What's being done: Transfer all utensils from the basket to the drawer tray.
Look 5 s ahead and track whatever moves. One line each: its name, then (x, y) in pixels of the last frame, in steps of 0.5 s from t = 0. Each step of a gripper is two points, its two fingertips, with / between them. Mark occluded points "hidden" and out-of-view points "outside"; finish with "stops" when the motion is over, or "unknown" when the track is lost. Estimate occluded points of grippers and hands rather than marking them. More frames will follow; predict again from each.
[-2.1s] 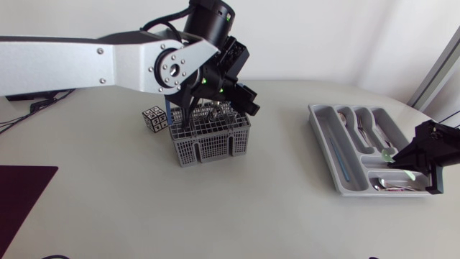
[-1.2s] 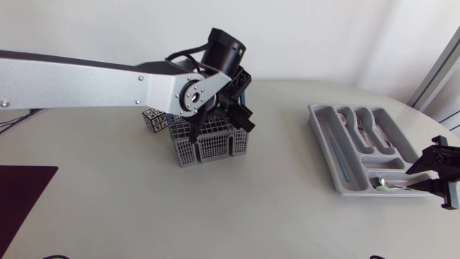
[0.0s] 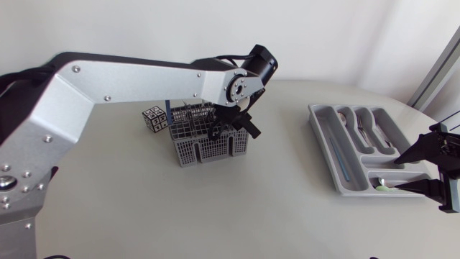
metal teaspoon: hidden hidden (228, 119) (228, 109) (249, 121) (258, 131) (259, 132) (284, 150) (320, 166) (352, 174) (384, 182)
robot's left gripper: (230, 112)/(235, 116) (232, 113)/(233, 113) (231, 96)/(231, 96) (229, 66)/(230, 67) (243, 100)/(243, 100) (248, 112)/(249, 113) (247, 112)/(249, 112) (232, 71)/(254, 76) (202, 74)/(224, 82) (197, 93)/(217, 103) (196, 98)/(214, 108)
robot's right gripper: (394, 191)/(393, 165) (388, 194)/(387, 169) (379, 193)/(378, 167) (339, 165)/(344, 139) (270, 141)/(280, 117) (248, 140)/(257, 125) (250, 133)/(251, 132) (261, 159)/(261, 158) (344, 174)/(344, 173) (397, 181)/(397, 180) (400, 190)/(398, 183)

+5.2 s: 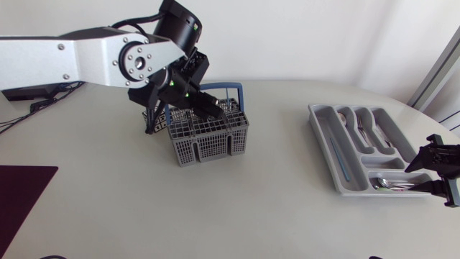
metal teaspoon: (210, 122) hidden hidden hidden (210, 110) (226, 105) (252, 123) (259, 129) (302, 146) (355, 166) (380, 176)
robot's left gripper: (193, 98)/(210, 107) (202, 105)/(213, 113) (206, 111)/(209, 113) (204, 102)/(205, 102) (206, 75)/(207, 76) (222, 76)/(222, 76) (246, 98)/(246, 98) (248, 103)/(248, 103) (239, 92)/(256, 94) (201, 68)/(225, 74) (183, 90)/(206, 101)
robot's right gripper: (408, 193)/(404, 174) (400, 189)/(397, 162) (388, 191)/(385, 163) (384, 194)/(381, 165) (376, 193)/(374, 164) (331, 171)/(332, 142) (257, 139)/(270, 117) (249, 127)/(252, 123) (252, 139)/(252, 138) (331, 170)/(331, 170) (395, 171)/(395, 171)

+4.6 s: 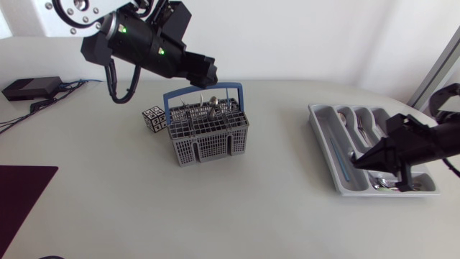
metal teaspoon: (365, 170) (384, 178) (399, 185) stops
metal teaspoon: (211, 121) (211, 121) (211, 121) (211, 121) (211, 121) (211, 121) (211, 121) (211, 121) (213, 115) (259, 84) (355, 142)
robot's left gripper: (195, 74)/(218, 81) (180, 92)/(203, 103) (173, 95)/(197, 108) (173, 111)/(195, 126) (174, 121)/(194, 139) (175, 119)/(195, 136) (177, 119)/(196, 136) (178, 122)/(197, 138) (181, 126)/(200, 143) stops
robot's right gripper: (353, 168)/(353, 168) (397, 171)/(397, 171) (397, 185)/(396, 172) (321, 157)/(322, 140) (233, 132)/(243, 122) (208, 115)/(217, 111) (206, 114)/(208, 113) (207, 107)/(207, 107) (208, 93)/(208, 93) (261, 64)/(261, 64) (360, 123)/(361, 123)

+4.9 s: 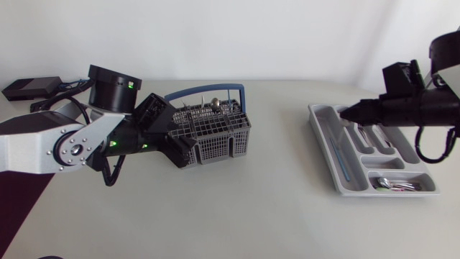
gray cutlery basket with blue handle: (210, 133) (210, 133) (210, 133) (210, 133) (210, 133) (216, 135) (223, 144) (231, 153) (233, 155) (232, 152) (229, 147)
metal teaspoon: (341, 135) (412, 171) (403, 178) (397, 183) stops
blue straw: (230, 112) (230, 112) (230, 112) (230, 112) (230, 112) (232, 113) (224, 117) (210, 126) (208, 128) (204, 128) (198, 129)
small metal spoon: (189, 116) (189, 116) (189, 116) (189, 116) (189, 116) (192, 120) (198, 140) (210, 162) (213, 166) (217, 164) (227, 159)
robot's left gripper: (179, 125)/(198, 143) (177, 124)/(196, 142) (153, 112)/(174, 127) (137, 93)/(156, 101) (162, 98)/(167, 99) (177, 115)/(178, 115) (189, 145)/(189, 145) (201, 166)/(201, 166) (186, 117)/(186, 117) (205, 113)/(206, 114) (198, 130)/(198, 130)
robot's right gripper: (340, 117)/(340, 117) (403, 157)/(404, 157) (391, 173)/(408, 168) (358, 146)/(386, 131) (278, 131)/(282, 128) (259, 138)/(259, 137) (256, 132)/(256, 132) (250, 126)/(250, 126) (281, 150)/(281, 150) (272, 185)/(272, 185) (266, 159)/(266, 159)

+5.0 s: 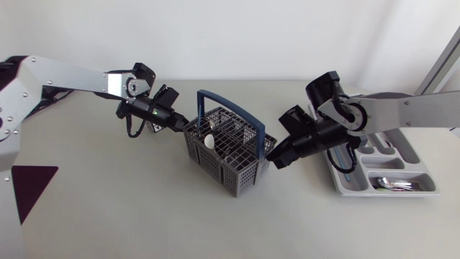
gray cutlery basket with blue handle: (229, 147) (217, 143) stops
blue straw: (198, 129) (187, 140) (190, 141) (190, 141) (190, 141) (189, 139) (185, 120) (194, 100) (214, 118) (216, 118) (237, 117)
small metal spoon: (227, 159) (238, 150) (242, 147) (242, 147) (242, 147) (242, 147) (242, 147) (242, 147) (242, 147) hidden hidden
robot's left gripper: (198, 130)/(198, 130) (178, 140)/(178, 140) (176, 136)/(176, 136) (167, 122)/(170, 127) (190, 119)/(197, 128) (191, 117)/(199, 125) (181, 88)/(191, 95) (193, 60)/(204, 64) (208, 75)/(216, 74) (210, 78)/(218, 76) (204, 48)/(212, 44)
robot's right gripper: (266, 159)/(266, 159) (258, 134)/(258, 134) (265, 135)/(265, 135) (281, 137)/(281, 137) (281, 145)/(287, 141) (280, 149)/(287, 145) (278, 146)/(285, 141) (250, 141)/(259, 130) (218, 134)/(230, 122) (213, 136)/(215, 134) (215, 142)/(216, 142)

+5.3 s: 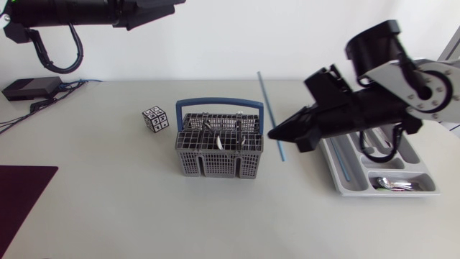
blue straw: (271, 116) (348, 127) (344, 161) stops
small metal spoon: (242, 147) (242, 147) (242, 147) (242, 147) (242, 147) (242, 147) (242, 147) (245, 141) (255, 127) (374, 148) (411, 173)
robot's left gripper: (178, 5)/outside (191, 80)/(207, 85) (206, 119)/(220, 128) (206, 124)/(218, 132) (193, 129)/(206, 137) (190, 130)/(202, 138) (189, 136)/(201, 144) (190, 135)/(202, 143) (192, 136)/(204, 144) (193, 133)/(205, 142) (199, 135)/(210, 145)
robot's right gripper: (267, 138)/(267, 137) (341, 142)/(341, 142) (344, 163)/(351, 162) (310, 149)/(324, 144) (247, 135)/(263, 133) (237, 145)/(243, 145) (241, 143)/(241, 143) (242, 127)/(242, 127) (257, 104)/(257, 104) (384, 140)/(384, 140) (400, 169)/(403, 168)

